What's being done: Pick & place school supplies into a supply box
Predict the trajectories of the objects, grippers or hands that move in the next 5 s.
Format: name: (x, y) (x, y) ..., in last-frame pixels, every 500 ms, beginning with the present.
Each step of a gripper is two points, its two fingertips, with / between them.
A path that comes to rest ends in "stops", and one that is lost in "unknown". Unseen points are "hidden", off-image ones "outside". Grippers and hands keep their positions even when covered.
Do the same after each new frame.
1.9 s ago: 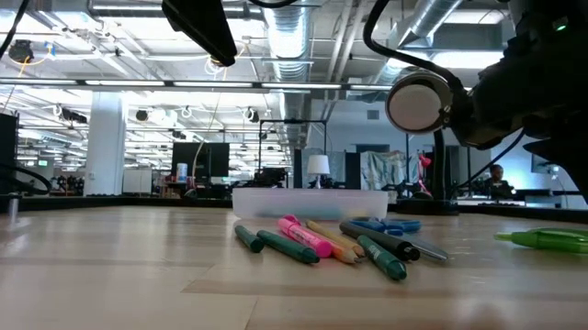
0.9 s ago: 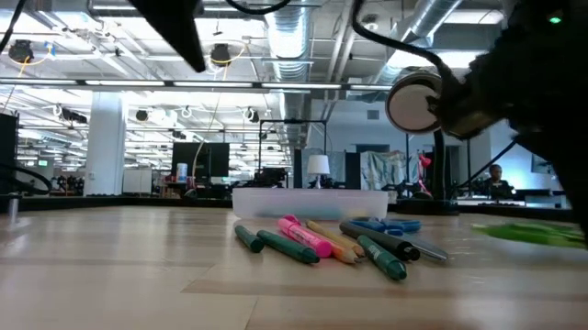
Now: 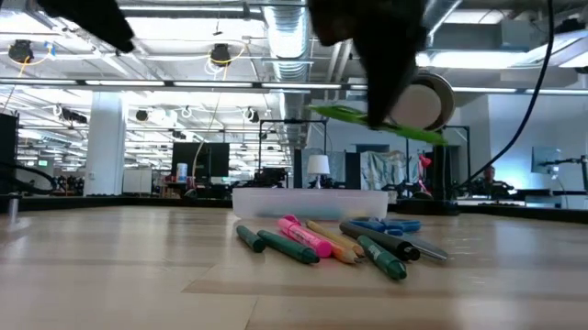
light green pen: (379, 125) (320, 142) (315, 150) (332, 173) hidden hidden hidden hidden hidden hidden hidden
robot's left gripper: (136, 50)/(134, 40) (88, 27)/(85, 4) (79, 60)/(77, 43) (97, 67)/(100, 53) (101, 65)/(101, 52) (154, 72)/(147, 64) (214, 83)/(195, 76) (250, 149)/(225, 147) (260, 207)/(235, 212) (276, 214)/(251, 220) (262, 234)/(233, 240)
robot's right gripper: (375, 127)/(376, 127) (316, 141)/(316, 141) (308, 147)/(309, 147) (325, 173)/(326, 173) (322, 171)/(327, 172) (310, 102)/(314, 107) outside/(345, 13) outside outside stops

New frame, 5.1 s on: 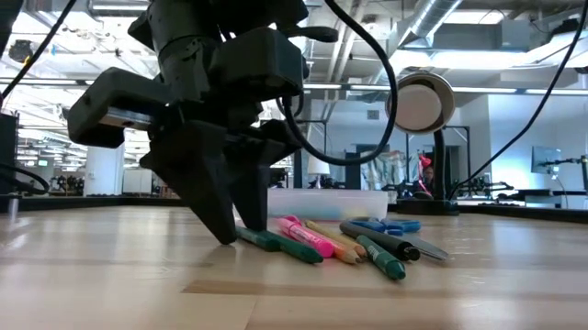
dark green crayon: (254, 238) (236, 237) (206, 235) (188, 234) (170, 234) (166, 212) (236, 175) (279, 160) hidden hidden hidden
dark green crayon: (290, 247) (297, 246) (304, 246) stops
robot's left gripper: (259, 236)/(231, 242) (217, 254)/(208, 255) (167, 263)/(159, 264) (148, 264)/(142, 266) (130, 264)/(125, 265) (156, 215)/(155, 215) (244, 167)/(243, 167) (280, 168)/(280, 168) (282, 169)/(284, 169) (290, 91)/(291, 79) (234, 27)/(233, 10)
robot's right gripper: outside outside outside outside outside outside outside outside/(480, 10) outside/(480, 11) (462, 21)/(474, 38) (403, 63)/(416, 77)

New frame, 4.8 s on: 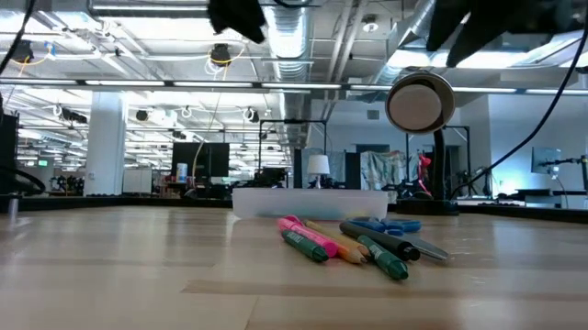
dark green crayon: (304, 246) (304, 246) (304, 246) (304, 246) (299, 246) (272, 246) (234, 247) (214, 247) (219, 247) stops
blue-handled scissors: (398, 236) (398, 236) (398, 236) (398, 236) (395, 235) (401, 233) (486, 239) (518, 240) stops
robot's left gripper: (266, 42)/(265, 28) (184, 28)/(183, 11) (152, 12)/outside (148, 13)/outside (149, 15)/outside stops
robot's right gripper: (433, 52)/(448, 66) (365, 97)/(377, 110) (362, 201)/(377, 205) (356, 202)/(372, 206) (369, 208)/(386, 210) (375, 225)/(392, 226) (448, 231)/(455, 227) (471, 221)/(478, 217) (457, 215)/(478, 210) (476, 237)/(499, 230) (481, 243)/(494, 239)

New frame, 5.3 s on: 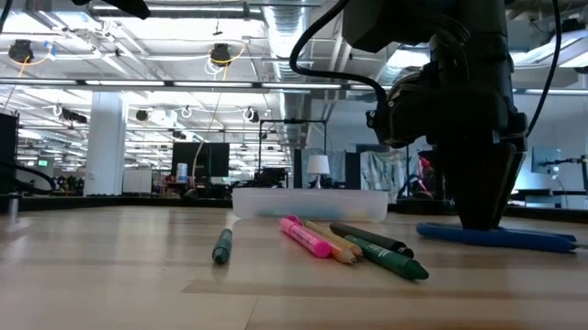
blue-handled scissors: (518, 239) (517, 239) (516, 238) (512, 233) (507, 223) (480, 172) (425, 143) (361, 146) (309, 155) (303, 187) (296, 207)
robot's left gripper: (149, 16)/outside (150, 15)/outside (150, 15)/outside (151, 15)/outside (151, 15)/outside (153, 14)/outside (155, 13)/outside (154, 13)/outside (158, 18)/(161, 2) (159, 21)/(163, 5) (161, 22)/(166, 6)
robot's right gripper: (481, 244)/(488, 240) (476, 244)/(483, 241) (473, 243)/(477, 241) (470, 243)/(475, 241) (472, 237)/(475, 235) (458, 184)/(460, 185) (357, 130)/(360, 132) (309, 141)/(314, 142) (285, 140)/(289, 142) (285, 154)/(288, 155) (280, 151)/(284, 154)

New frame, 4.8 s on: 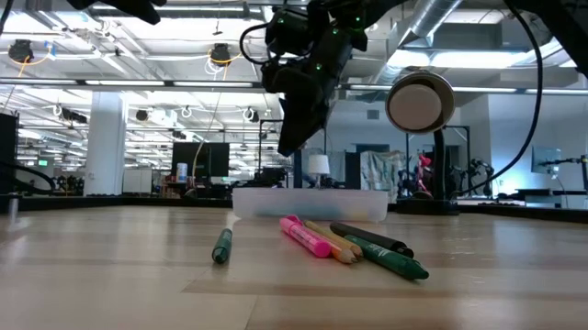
robot's left gripper: (161, 22)/(165, 6) (159, 23)/(164, 6) (151, 47)/(145, 34) (160, 85)/(126, 75) (220, 152)/(178, 154) (235, 182)/(190, 190) (241, 220)/(195, 232) (245, 220)/(202, 230) (257, 214)/(216, 224) (261, 212)/(224, 221) (244, 241)/(197, 251)
robot's right gripper: (281, 151)/(284, 154) (279, 146)/(285, 150) (295, 134)/(302, 140) (352, 89)/(361, 95) (457, 41)/(465, 46) outside outside outside outside outside outside

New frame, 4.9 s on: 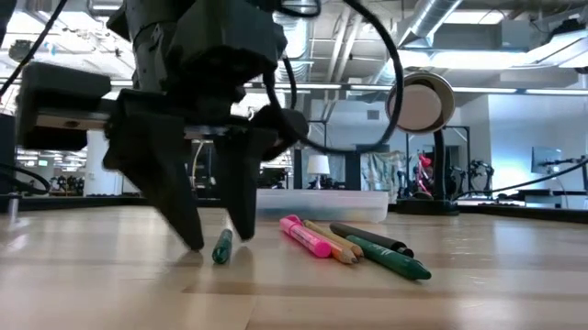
dark green crayon: (222, 247) (221, 247) (215, 246) (212, 244) (212, 242) (212, 242) (211, 242) (196, 225) (175, 161) (254, 156) (284, 155)
robot's left gripper: (248, 232)/(203, 241) (212, 260)/(175, 266) (167, 273)/(154, 275) (160, 274)/(152, 275) (159, 274)/(152, 274) (161, 274)/(156, 274) (164, 273)/(160, 274) (163, 261)/(162, 261) (169, 168)/(169, 168) (250, 156)/(250, 155) (279, 153)/(280, 153)
robot's right gripper: outside outside outside outside outside outside outside outside outside (445, 3)/(435, 25) (423, 15)/(416, 37)

